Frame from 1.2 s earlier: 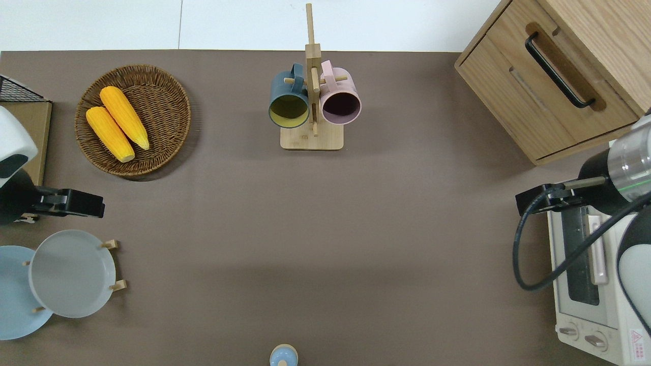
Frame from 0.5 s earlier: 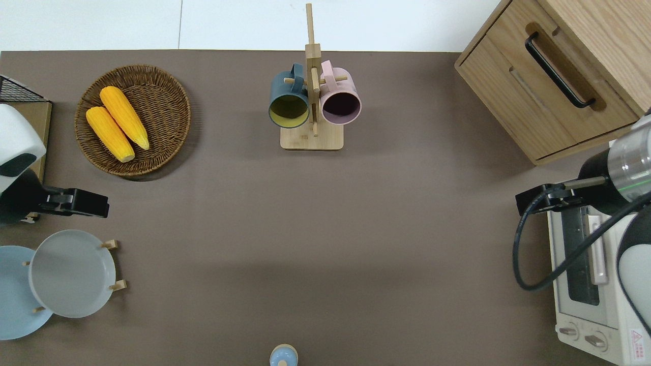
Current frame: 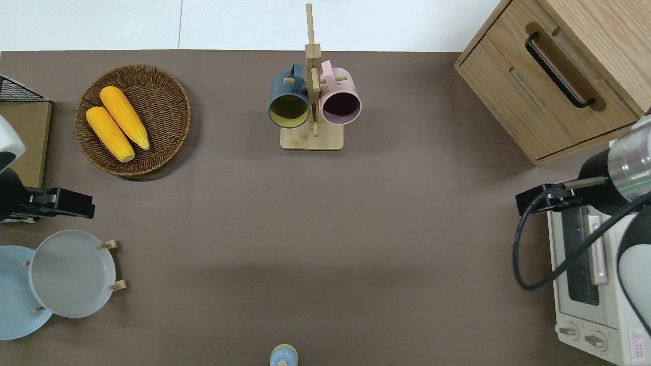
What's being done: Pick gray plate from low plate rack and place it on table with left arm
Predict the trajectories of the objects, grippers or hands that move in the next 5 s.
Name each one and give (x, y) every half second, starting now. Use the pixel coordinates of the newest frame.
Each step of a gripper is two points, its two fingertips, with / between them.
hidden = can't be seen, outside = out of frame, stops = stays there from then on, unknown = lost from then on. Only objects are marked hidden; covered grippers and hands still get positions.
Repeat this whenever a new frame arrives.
gray plate: (72, 273) (72, 273) (72, 273) (72, 273) (72, 273) (72, 273) (72, 273) (72, 273) (71, 273) (50, 277) (38, 278)
robot's left gripper: (92, 212)/(35, 212) (60, 220)/(2, 224) (67, 246)/(10, 251) (69, 256)/(12, 261) (49, 259)/outside (51, 263)/outside (67, 270)/(18, 278) (54, 274)/(38, 277) (47, 275)/(39, 276) (24, 277)/(15, 279) outside

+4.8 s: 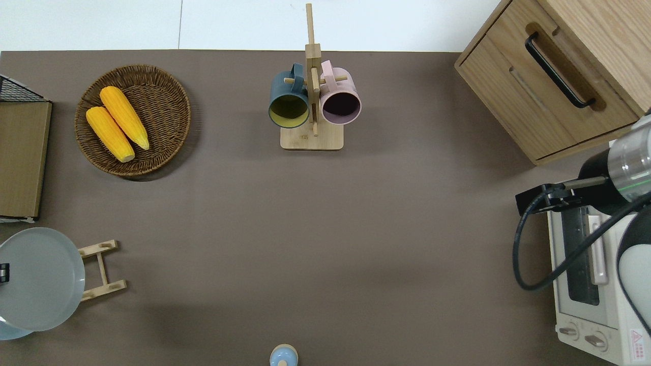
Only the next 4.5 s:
gray plate: (38, 280) (43, 276) (92, 266) (123, 260) (155, 254) (170, 254) (182, 254) (187, 253) stops
robot's left gripper: (4, 279)/outside (8, 276)/outside (60, 264)/(53, 264) (104, 255)/(99, 255) (130, 250)/(125, 249) (154, 249)/(150, 249) (162, 250)/(153, 250) (165, 250)/(146, 249) (163, 247)/(140, 246) (132, 231)/(97, 230)

